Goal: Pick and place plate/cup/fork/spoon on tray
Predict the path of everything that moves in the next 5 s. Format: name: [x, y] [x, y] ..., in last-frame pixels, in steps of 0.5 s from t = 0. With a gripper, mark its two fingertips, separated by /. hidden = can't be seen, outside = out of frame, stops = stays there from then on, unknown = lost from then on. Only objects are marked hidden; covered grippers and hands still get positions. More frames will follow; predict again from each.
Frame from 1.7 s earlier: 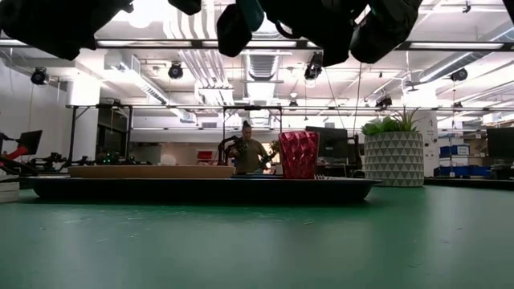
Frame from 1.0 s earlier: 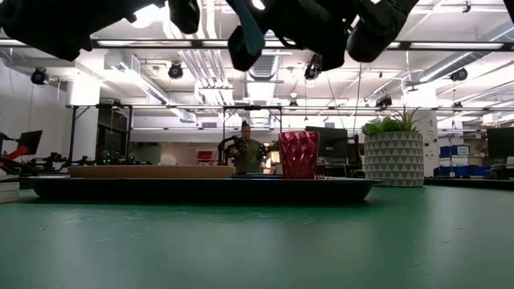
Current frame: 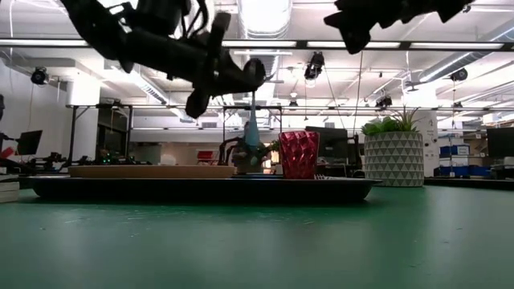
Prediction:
light blue spoon: [253, 112] [266, 140] [277, 163] [276, 167] [275, 171] [274, 175] [275, 175] hidden hidden hidden hidden
left gripper: [259, 79]/[259, 72] [270, 120]/[272, 115] [278, 154]/[282, 150] [275, 160]/[280, 156] [271, 165]/[278, 161] [267, 173]/[274, 168] [267, 172]/[274, 167] [265, 166]/[279, 158] [266, 128]/[277, 114] [269, 65]/[272, 43] [220, 10]/[215, 0]
right gripper: [324, 20]/[335, 2] [329, 18]/[340, 1] [333, 16]/[345, 0] [333, 17]/[345, 0] [333, 18]/[345, 0] [333, 18]/[345, 0] [333, 18]/[345, 0] [333, 18]/[345, 0] [333, 22]/[344, 4] [332, 28]/[343, 10] [305, 75]/[308, 63]

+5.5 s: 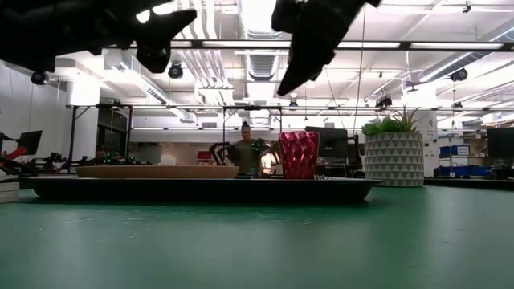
left gripper: [197, 14]/[190, 0] [197, 14]/[189, 0] [197, 16]/[189, 0] [198, 18]/[190, 0] [198, 18]/[190, 0] [198, 18]/[190, 0] [198, 20]/[191, 0] [198, 22]/[192, 0] [201, 34]/[197, 10] [224, 62]/[223, 46] [248, 91]/[249, 82]
right gripper: [278, 93]/[282, 95] [260, 148]/[264, 150] [256, 182]/[261, 184] [258, 185]/[264, 186] [264, 185]/[269, 187] [271, 184]/[275, 185] [267, 128]/[271, 131] [313, 112]/[317, 114] [322, 106]/[328, 108] [327, 65]/[333, 67] [331, 24]/[337, 25]

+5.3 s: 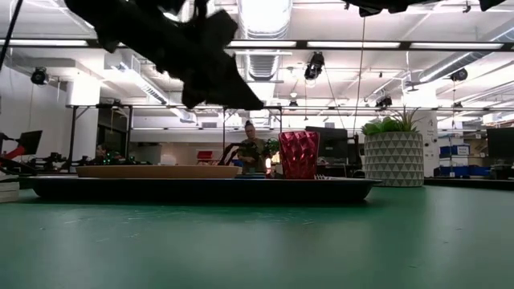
left gripper: [262, 108]/[264, 104] [259, 118]/[261, 115] [256, 128]/[258, 125] [254, 137]/[256, 134] [253, 138]/[255, 135] [254, 135]/[256, 132] [258, 137]/[260, 134] [261, 155]/[265, 153] [265, 173]/[269, 171] [263, 181]/[267, 180] [273, 168]/[276, 165]

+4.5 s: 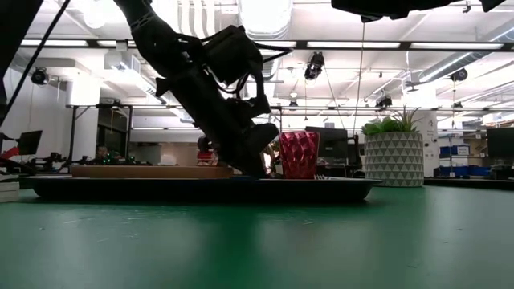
left gripper: [263, 181]/[267, 180] [273, 168]/[276, 165] [254, 72]/[257, 68] [184, 48]/[186, 43] [148, 60]/[149, 54] [145, 63]/[145, 57] [142, 66]/[142, 61] [141, 70]/[141, 64] [141, 73]/[141, 67] stops
right gripper: [331, 6]/[333, 1] [331, 8]/[333, 2] [336, 10]/[337, 4] [336, 14]/[337, 7] [336, 15]/[337, 8] [336, 15]/[337, 9] [336, 16]/[337, 9] [338, 20]/[338, 14] [341, 26]/[341, 20] [355, 28]/[355, 22] [369, 31]/[369, 24]

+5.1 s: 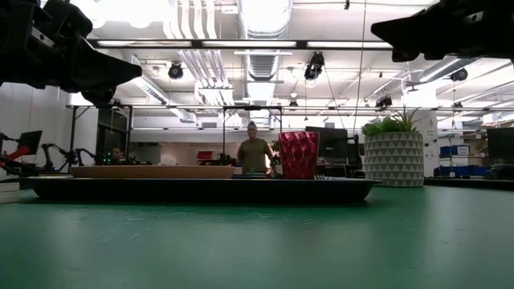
left gripper: [141, 74]/[141, 68] [141, 74]/[141, 68] [142, 79]/[142, 74] [142, 98]/[143, 94] [142, 117]/[144, 114] [145, 87]/[145, 82] [131, 42]/[129, 35] [116, 25]/[113, 18] [111, 31]/[109, 25] [113, 39]/[111, 33] [115, 47]/[112, 41]
right gripper: [372, 31]/[372, 25] [387, 38]/[387, 32] [394, 38]/[394, 31] [394, 34]/[394, 28] [394, 32]/[394, 25] [394, 33]/[394, 27] [395, 32]/[396, 26] [405, 24]/[407, 19] [426, 3]/[429, 1] [422, 12]/[426, 8] [419, 20]/[422, 15]

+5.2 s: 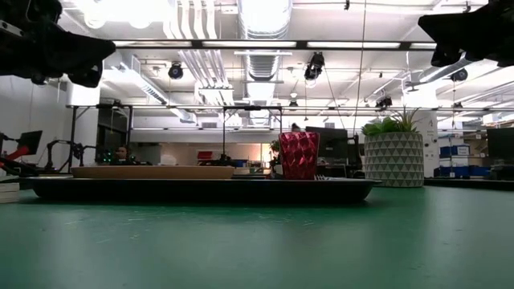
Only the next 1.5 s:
left gripper: [116, 50]/[113, 44] [117, 63]/[116, 58] [118, 77]/[119, 71] [119, 89]/[120, 83]

